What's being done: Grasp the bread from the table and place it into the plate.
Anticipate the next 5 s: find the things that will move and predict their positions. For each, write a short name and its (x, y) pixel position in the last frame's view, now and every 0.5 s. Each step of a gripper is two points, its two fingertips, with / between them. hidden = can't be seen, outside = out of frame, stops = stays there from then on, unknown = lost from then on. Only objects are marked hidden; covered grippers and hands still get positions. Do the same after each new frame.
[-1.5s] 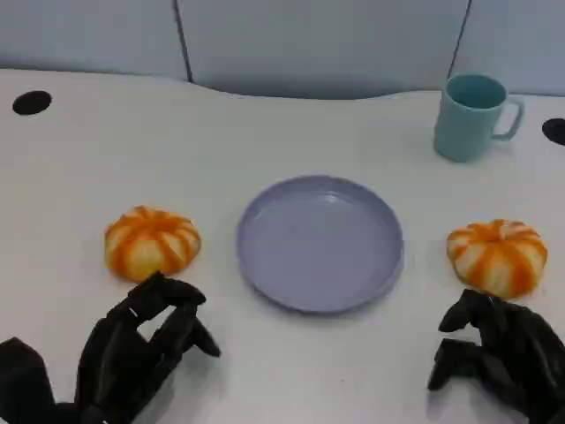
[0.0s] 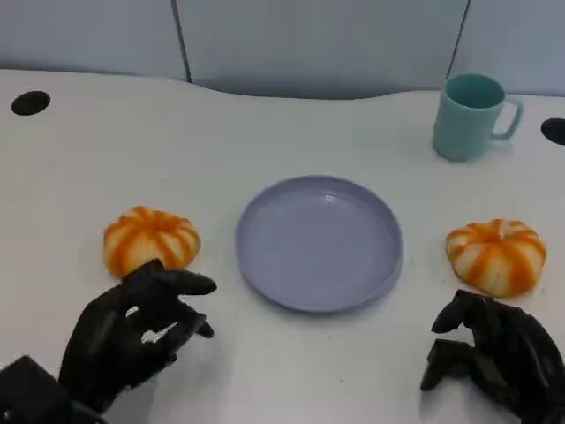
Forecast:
orange striped bread roll: (152, 244) (152, 244) (152, 244) (152, 244) (152, 244) (152, 244) (157, 245) (159, 246) (165, 234) (182, 197) (240, 182)
left gripper: (212, 335)/(215, 286) (193, 310)/(212, 242) (174, 285)/(209, 198) (163, 275)/(200, 191) (158, 275)/(186, 208) (156, 275)/(178, 219) (161, 274)/(183, 225) (162, 271)/(183, 228) (167, 262)/(184, 221) (186, 231)/(197, 187) (240, 221)/(256, 173)
right gripper: (423, 388)/(433, 330) (420, 387)/(429, 329) (417, 386)/(425, 328) (417, 386)/(425, 329) (418, 389)/(427, 331) (420, 394)/(429, 335) (424, 401)/(434, 341) (425, 402)/(436, 343) (424, 397)/(435, 338) (423, 395)/(433, 336) (419, 396)/(429, 336)

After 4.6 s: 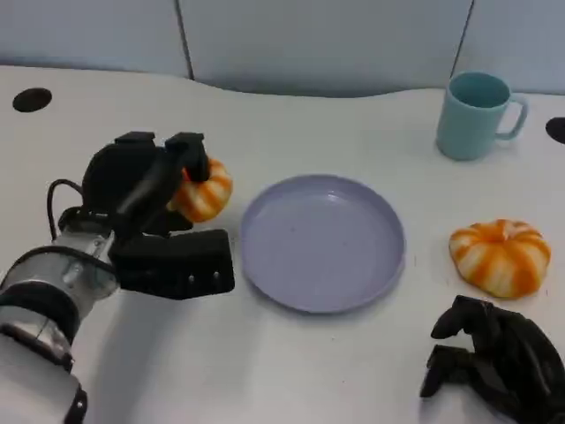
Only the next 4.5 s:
orange striped bread roll: (185, 188) (254, 181) (304, 201) (300, 232) (296, 255) stops
left gripper: (190, 224)/(200, 178) (252, 220)/(269, 171) (287, 230)/(323, 192) (286, 247)/(329, 205) (291, 248)/(336, 182) (298, 242)/(327, 139) (267, 231)/(270, 148) (256, 290)/(232, 228) (245, 316)/(221, 255) (235, 342)/(209, 282)

